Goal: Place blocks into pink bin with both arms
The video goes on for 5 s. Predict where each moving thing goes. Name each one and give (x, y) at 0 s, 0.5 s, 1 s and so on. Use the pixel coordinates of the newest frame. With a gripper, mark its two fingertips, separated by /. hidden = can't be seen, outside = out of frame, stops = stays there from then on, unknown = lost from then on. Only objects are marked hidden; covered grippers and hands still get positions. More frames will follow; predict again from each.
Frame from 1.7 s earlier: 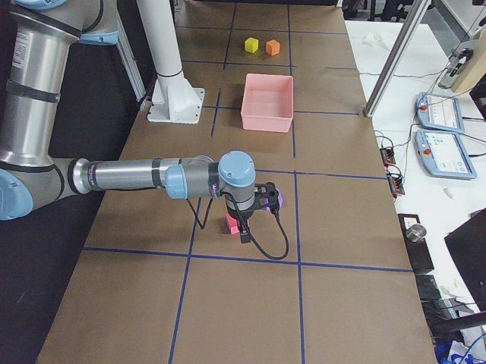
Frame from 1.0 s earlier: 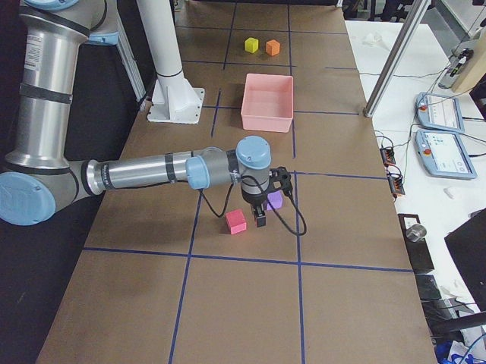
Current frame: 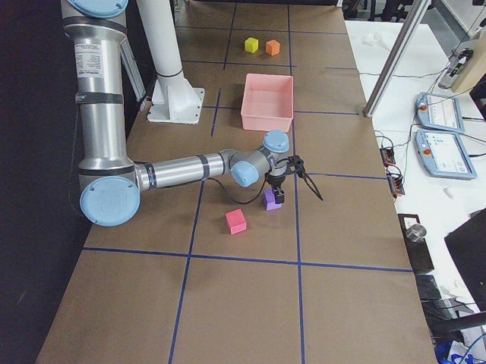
purple block: (273, 199) (273, 199) (272, 187) (271, 147) (270, 107) (264, 98) (255, 112) stops
robot's left gripper: outside outside outside outside outside outside outside/(267, 6) (279, 16)/(274, 22) (280, 31)/(272, 36) (276, 39)/(268, 44) (276, 40)/(268, 46)
robot's right gripper: (271, 185)/(277, 203) (267, 191)/(273, 208) (271, 184)/(275, 194) (283, 141)/(285, 151) (278, 99)/(277, 108) (260, 84)/(258, 92) (263, 80)/(260, 92) (269, 87)/(268, 101) (270, 91)/(270, 105) (269, 94)/(269, 108) (269, 96)/(269, 110)

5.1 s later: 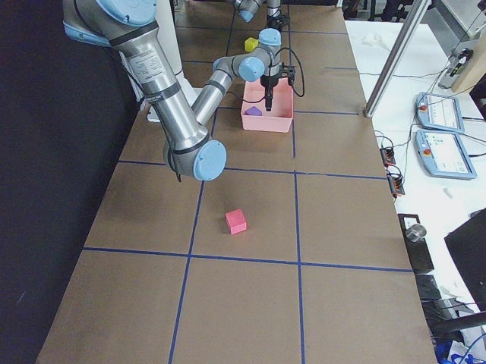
red block: (236, 221) (236, 221) (236, 221) (236, 221) (236, 221) (236, 221) (236, 221) (237, 221) (238, 218) (240, 215) (245, 194)
orange block: hidden hidden hidden (286, 40) (281, 50) (274, 67) (263, 86) (252, 102) stops
robot's left gripper: (276, 41)/(268, 46) (275, 45)/(267, 50) (274, 46)/(269, 49) (282, 39)/(278, 43) (279, 54)/(278, 59) (268, 75)/(269, 81) (267, 74)/(268, 83) (267, 74)/(268, 83) (267, 74)/(268, 83) (267, 74)/(268, 83) (266, 69)/(265, 78)
robot's right gripper: (269, 96)/(268, 110) (269, 97)/(268, 111) (269, 94)/(269, 109) (269, 102)/(272, 118) (267, 129)/(273, 145) (252, 156)/(262, 173) (241, 187)/(249, 206) (232, 206)/(239, 225) (228, 216)/(235, 235) (234, 215)/(239, 227) (240, 194)/(245, 207)

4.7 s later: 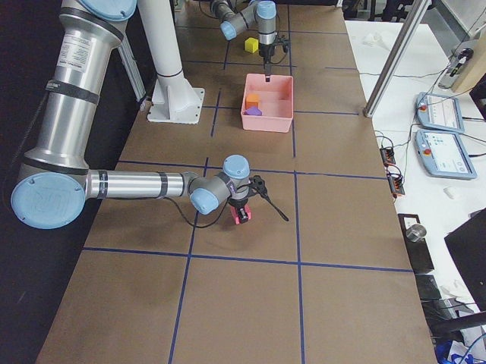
red block: (241, 213) (249, 177) (258, 140) (267, 104) (270, 109) (272, 115) stops
robot's left gripper: (267, 73)/(267, 82) (268, 63)/(265, 71) (277, 46)/(270, 53) (276, 26)/(268, 33) (266, 22)/(259, 28) (259, 31)/(253, 37) (256, 36)/(250, 42) (253, 39)/(247, 46) (252, 42)/(246, 47) (250, 44)/(246, 48) (256, 44)/(251, 48)
robot's right gripper: (236, 207)/(241, 220) (249, 176)/(253, 188) (261, 132)/(263, 143) (264, 99)/(264, 109) stops

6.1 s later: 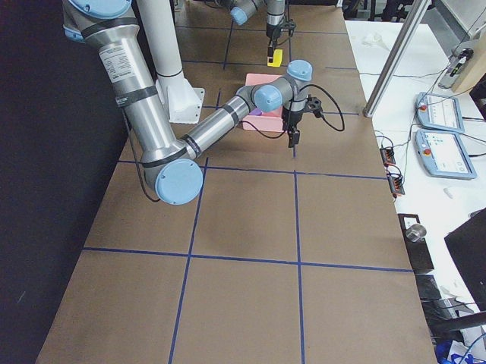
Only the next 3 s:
yellow block: (275, 58) (273, 81) (270, 104) stops
robot's left gripper: (272, 57)/(270, 62) (273, 71)/(272, 79) (274, 67)/(271, 77) (284, 44)/(278, 53) (286, 9)/(281, 17) outside outside
robot's right gripper: (284, 130)/(290, 146) (283, 157)/(293, 175) (271, 190)/(283, 212) (246, 223)/(255, 248) (242, 227)/(248, 254) stops

